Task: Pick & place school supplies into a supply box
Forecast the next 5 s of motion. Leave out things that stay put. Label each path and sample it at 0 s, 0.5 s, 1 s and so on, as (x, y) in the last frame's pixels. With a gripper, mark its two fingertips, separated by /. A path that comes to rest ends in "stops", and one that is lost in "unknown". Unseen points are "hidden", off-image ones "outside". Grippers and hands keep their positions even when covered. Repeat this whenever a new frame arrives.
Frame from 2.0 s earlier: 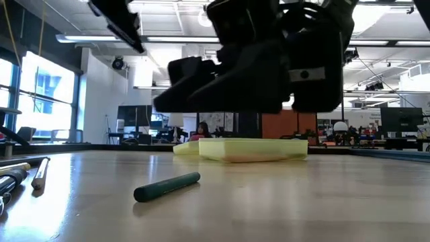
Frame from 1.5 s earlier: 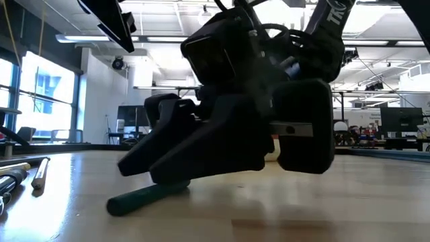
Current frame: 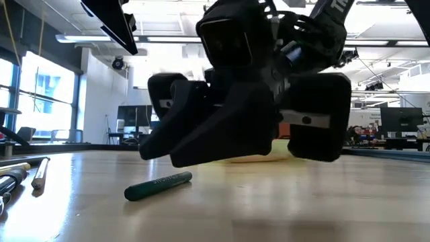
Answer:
dark green marker: (159, 186) (159, 186) (157, 186) (170, 151) (204, 111) (222, 132) hidden hidden hidden hidden hidden
orange pencil: (41, 173) (41, 173) (41, 173) (41, 173) (41, 173) (41, 173) (41, 173) (41, 174) (43, 175) (59, 177) (84, 179)
slim black pen: (21, 163) (21, 163) (21, 163) (21, 163) (21, 163) (21, 163) (21, 163) (25, 163) (29, 163) (49, 165) (80, 168)
black pen with rubber grip: (9, 182) (9, 182) (9, 182) (9, 182) (9, 182) (9, 182) (9, 182) (9, 182) (9, 182) (16, 180) (26, 178)
yellow pen: (11, 169) (11, 169) (11, 169) (11, 169) (11, 169) (11, 169) (11, 169) (11, 169) (11, 169) (23, 170) (43, 172)
robot's left gripper: (135, 53)/(129, 42) (136, 53)/(129, 42) (134, 54)/(127, 43) (133, 54)/(126, 44) (122, 60)/(115, 50) (84, 80)/(73, 73) (65, 118)/(48, 112) (44, 148)/(13, 144) (45, 167)/(9, 169) (84, 166)/(56, 168) (171, 135)/(152, 141)
robot's right gripper: (173, 156)/(149, 148) (178, 173)/(155, 165) (181, 216)/(161, 207) (162, 151)/(161, 151) (214, 108)/(213, 108) (228, 138)/(226, 137) (212, 113)/(210, 109) (212, 112)/(209, 108) (210, 109)/(207, 105) (209, 88)/(204, 87) (227, 70)/(215, 70)

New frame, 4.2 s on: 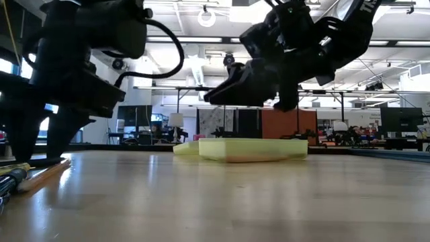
orange pencil: (44, 175) (69, 178) (89, 179) (89, 179) (89, 179) (102, 175) (132, 153) (192, 126) (233, 129) hidden hidden
slim black pen: (30, 163) (61, 166) (86, 169) (86, 169) (86, 169) (83, 166) (80, 163) stops
black pen with rubber grip: (9, 182) (20, 179) (28, 177) (28, 177) (28, 177) (21, 171) (18, 165) stops
yellow pen: (11, 169) (31, 171) (47, 173) (47, 173) (47, 173) (41, 168) (29, 162) (16, 158) stops
robot's left gripper: (52, 167)/(19, 169) (134, 155)/(111, 157) (182, 122)/(170, 130) (109, 79)/(92, 82) (125, 35)/(117, 33) (124, 33)/(115, 31) (124, 33)/(115, 31) (124, 33)/(115, 30) (126, 32)/(118, 31) stops
robot's right gripper: (209, 101)/(205, 99) (210, 82)/(204, 81) (215, 69)/(206, 69) (183, 77)/(177, 78) (167, 151)/(159, 146) (191, 180)/(182, 176) (203, 193)/(202, 192) (250, 109)/(249, 109) (271, 137)/(271, 137) (265, 139)/(263, 137) (203, 66)/(201, 65)

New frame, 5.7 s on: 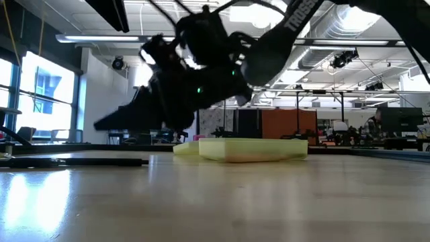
slim black pen: (78, 162) (81, 162) (82, 161) (83, 162) (150, 135) (216, 108) (237, 116) hidden hidden hidden hidden
robot's left gripper: (128, 32)/(121, 30) (125, 33)/(117, 31) (125, 33)/(117, 31) (126, 33)/(118, 31) (125, 33)/(119, 31) (123, 34)/(117, 30) (129, 41)/(126, 38) (110, 70)/(105, 68) (85, 86)/(82, 79) (71, 93)/(64, 85) (57, 90)/(41, 81)
robot's right gripper: (96, 120)/(98, 119) (106, 171)/(109, 167) (91, 128)/(94, 125) (113, 182)/(115, 178) (120, 121)/(120, 120) (229, 97)/(228, 97) (261, 121)/(261, 121) (261, 132)/(261, 130) (233, 88)/(232, 88) (223, 62)/(222, 62) (224, 63)/(223, 63)

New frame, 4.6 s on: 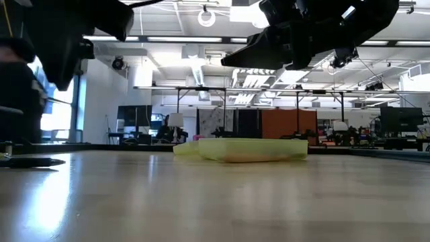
black pen with rubber grip: (20, 163) (20, 163) (20, 163) (25, 162) (66, 151) (124, 142) (177, 138) (230, 134) (239, 137) hidden hidden
robot's left gripper: (65, 92)/(54, 83) (53, 95)/(38, 88) (45, 162)/(32, 163) (51, 169)/(42, 171) (108, 152)/(108, 152) (159, 127)/(161, 125) (213, 85)/(215, 83) (254, 109)/(258, 108) (254, 131)/(258, 131) (246, 130)/(255, 128) (181, 73)/(183, 65)
robot's right gripper: (223, 61)/(222, 61) (224, 64)/(223, 64) (225, 67)/(224, 67) (226, 68)/(224, 68) (226, 69)/(225, 69) (229, 64)/(227, 64) (243, 63)/(244, 63) (300, 70)/(300, 71) stops

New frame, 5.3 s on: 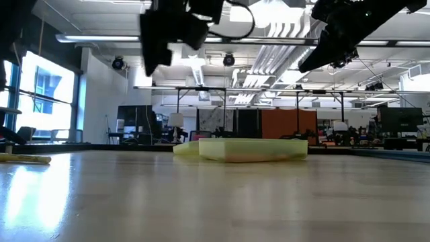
yellow pen: (16, 158) (16, 158) (20, 158) (40, 158) (60, 158) (168, 125) (231, 101) hidden hidden hidden hidden
robot's left gripper: (149, 75)/(147, 64) (19, 137)/(5, 135) (24, 155)/(9, 156) (33, 166)/(19, 167) (65, 165)/(60, 166) (175, 132)/(172, 132) (244, 90)/(246, 88) (239, 134)/(242, 133) (226, 107)/(233, 110) (171, 60)/(173, 62) (181, 116)/(182, 116)
robot's right gripper: (300, 70)/(300, 70) (300, 69)/(300, 70) (292, 57)/(292, 58) (292, 57)/(292, 58) (292, 56)/(291, 57) (292, 56)/(292, 57) (298, 63)/(298, 63) (312, 76)/(311, 76) (306, 72)/(306, 72) (312, 79)/(312, 79) (314, 107)/(313, 108)

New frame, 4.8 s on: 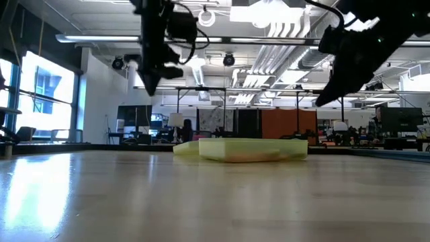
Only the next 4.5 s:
yellow-green plastic supply box: (242, 150) (242, 150) (242, 150) (245, 147) (249, 132) (250, 126) (251, 150) stops
robot's left gripper: (151, 93)/(152, 93) (187, 126)/(188, 126) (185, 149)/(187, 148) (188, 155)/(190, 155) (211, 142)/(212, 141) (210, 138)/(211, 137) (200, 142)/(203, 142) (198, 142)/(201, 141) (204, 144)/(209, 143) (205, 153)/(208, 153)
robot's right gripper: (317, 101)/(317, 102) (310, 112)/(310, 112) (312, 136)/(312, 136) (298, 153)/(298, 153) (292, 164)/(292, 164) (303, 163)/(303, 163) (322, 165)/(322, 165) stops

